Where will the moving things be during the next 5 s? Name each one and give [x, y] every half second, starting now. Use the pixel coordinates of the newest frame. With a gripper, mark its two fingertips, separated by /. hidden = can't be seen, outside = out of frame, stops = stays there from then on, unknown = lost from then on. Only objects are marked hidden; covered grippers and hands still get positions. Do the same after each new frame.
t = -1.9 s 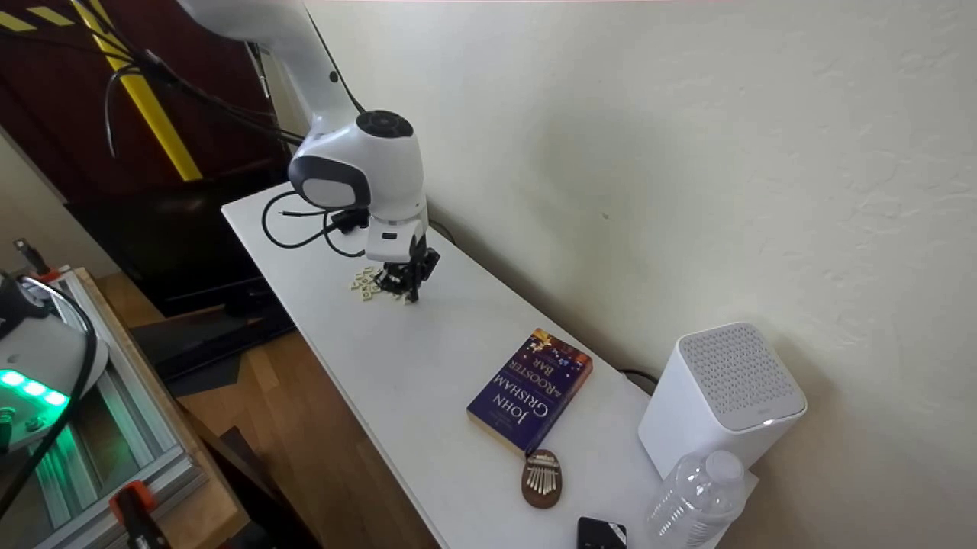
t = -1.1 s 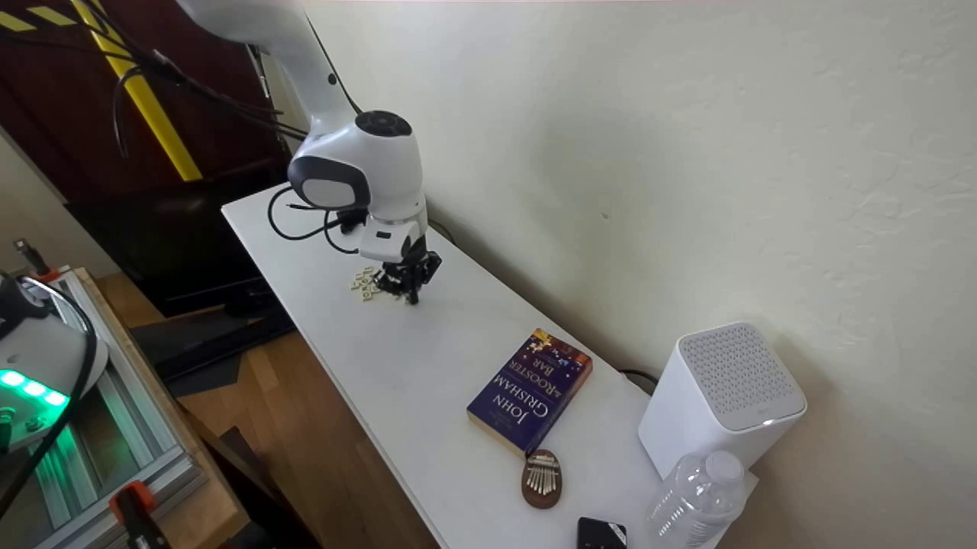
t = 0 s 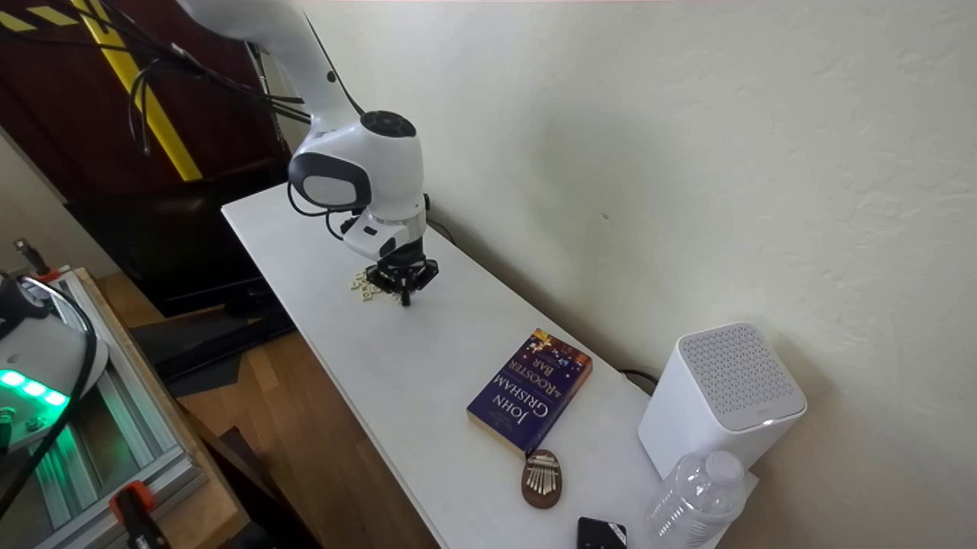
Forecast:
gripper: [405, 304]/[406, 304] [405, 304]/[405, 304] [399, 303]/[399, 304] [395, 303]/[395, 303] [396, 303]/[396, 303] [403, 302]/[403, 302] [391, 285]/[391, 285] [378, 285]/[379, 285] [372, 288]/[372, 288] [372, 290]/[372, 290] [378, 283]/[378, 283]

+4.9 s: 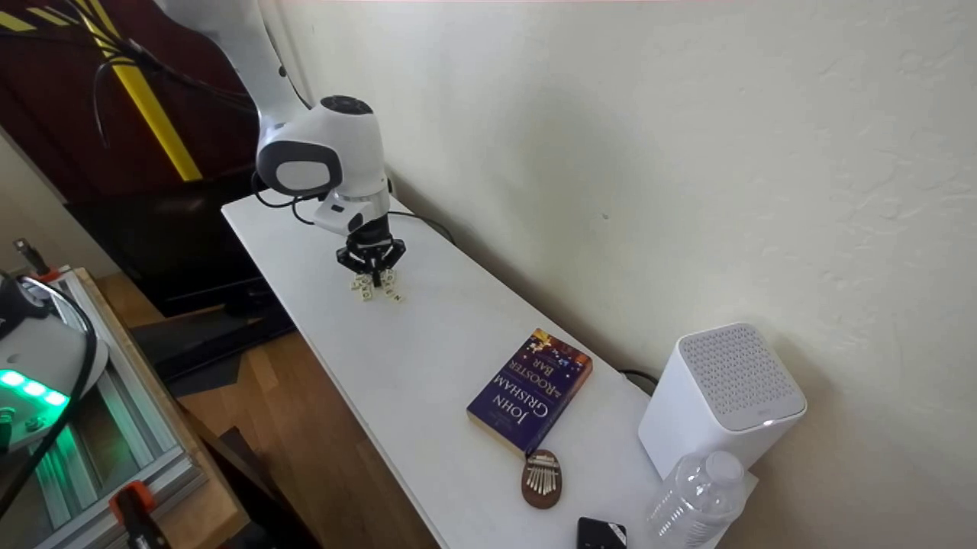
gripper: [377, 284]/[378, 284] [380, 279]/[380, 279] [384, 271]/[385, 271] [382, 265]/[382, 265] [381, 266]/[381, 266] [387, 258]/[387, 258] [393, 269]/[394, 269] [398, 272]/[398, 272] [393, 268]/[394, 268] [387, 264]/[387, 264] [381, 262]/[382, 262]

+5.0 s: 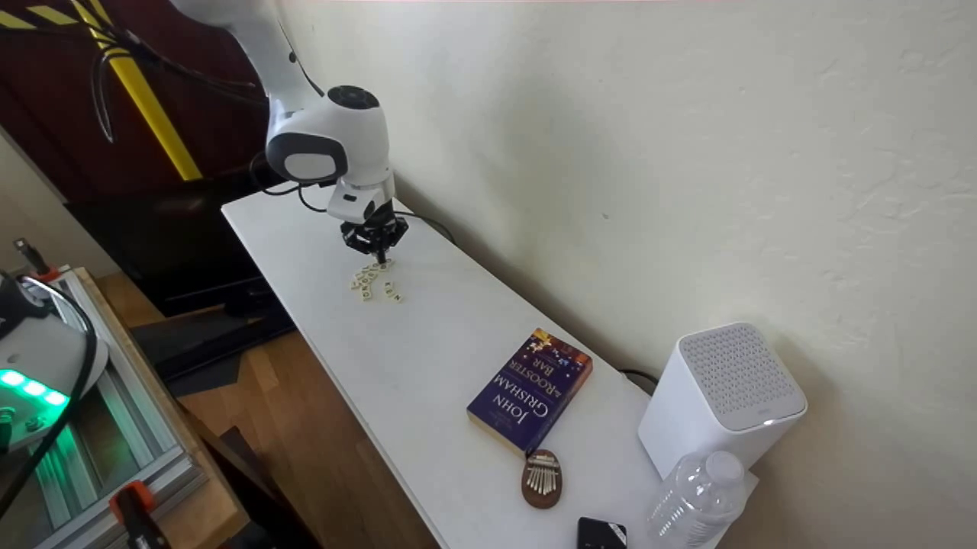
gripper: [381, 262]/[382, 262] [377, 261]/[377, 261] [381, 263]/[382, 263] [384, 271]/[385, 271] [385, 271]/[385, 271] [386, 272]/[386, 272] [387, 276]/[387, 276] stops

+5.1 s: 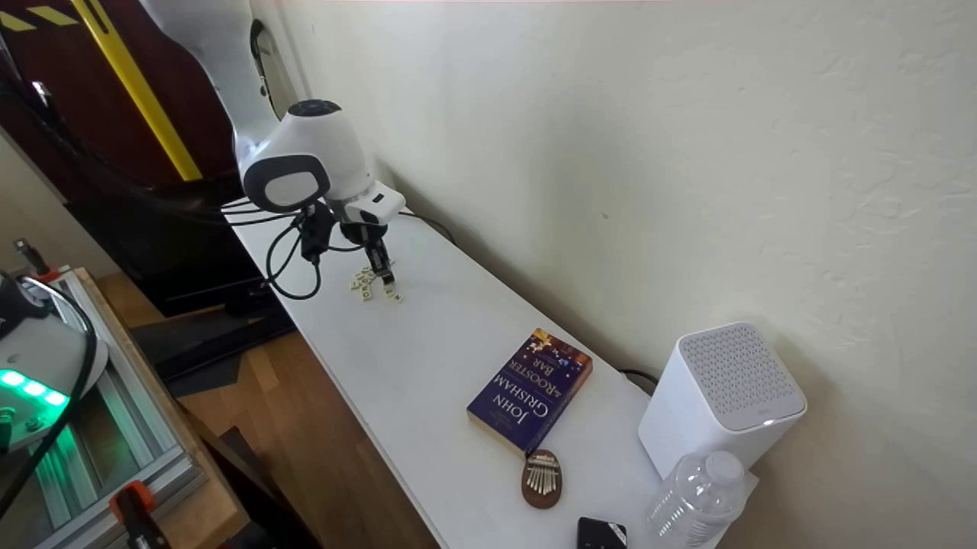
gripper: [389, 281]/[389, 281] [388, 282]/[388, 282] [388, 286]/[388, 286] [388, 290]/[388, 290] [389, 288]/[389, 288] [395, 286]/[395, 286] [399, 293]/[399, 293] [400, 294]/[400, 294] [400, 297]/[400, 297] stops

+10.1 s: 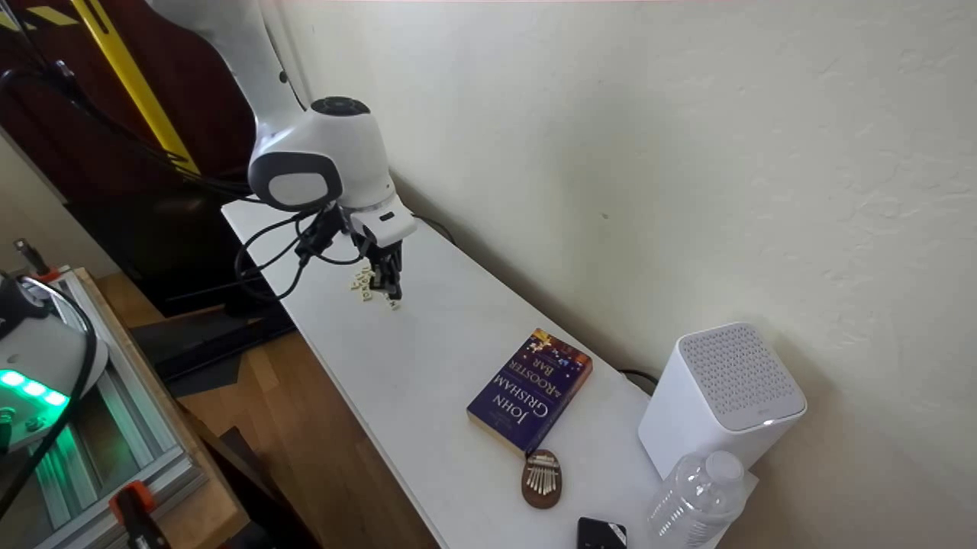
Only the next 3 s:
gripper: [396, 298]/[396, 298] [399, 295]/[399, 295] [402, 290]/[401, 286] [404, 293]/[392, 276] [402, 287]/[381, 264] stops

